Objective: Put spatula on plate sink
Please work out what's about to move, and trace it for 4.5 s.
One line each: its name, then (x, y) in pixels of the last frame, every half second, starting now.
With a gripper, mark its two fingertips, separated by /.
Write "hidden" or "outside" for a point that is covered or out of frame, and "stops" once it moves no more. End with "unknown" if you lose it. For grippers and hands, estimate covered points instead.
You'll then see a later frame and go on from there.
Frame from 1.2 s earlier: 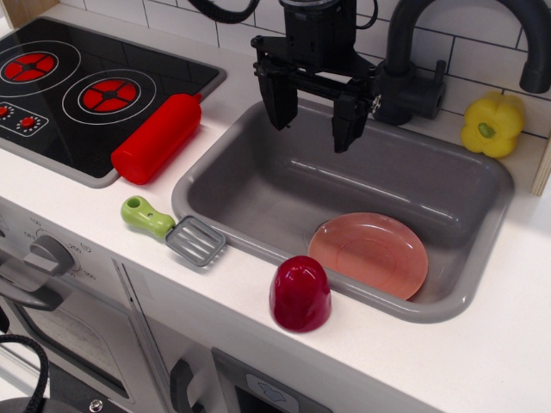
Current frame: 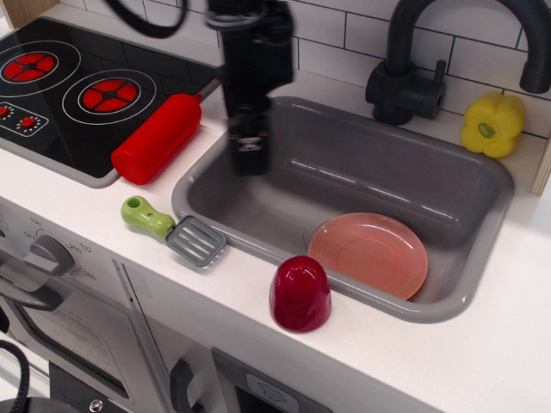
spatula with green handle: (174, 231) (174, 231) (174, 231) (174, 231) (178, 223) (186, 206) (208, 197) (268, 191) (316, 200) (339, 226)
black robot gripper: (251, 120)/(251, 174) (216, 149)/(205, 203) (182, 177)/(159, 232) (154, 202)/(122, 258) (157, 208)/(133, 254) (164, 203)/(155, 228) (186, 199)/(180, 222) (241, 196)/(237, 219) (288, 206)/(284, 229) (314, 230)/(310, 252)

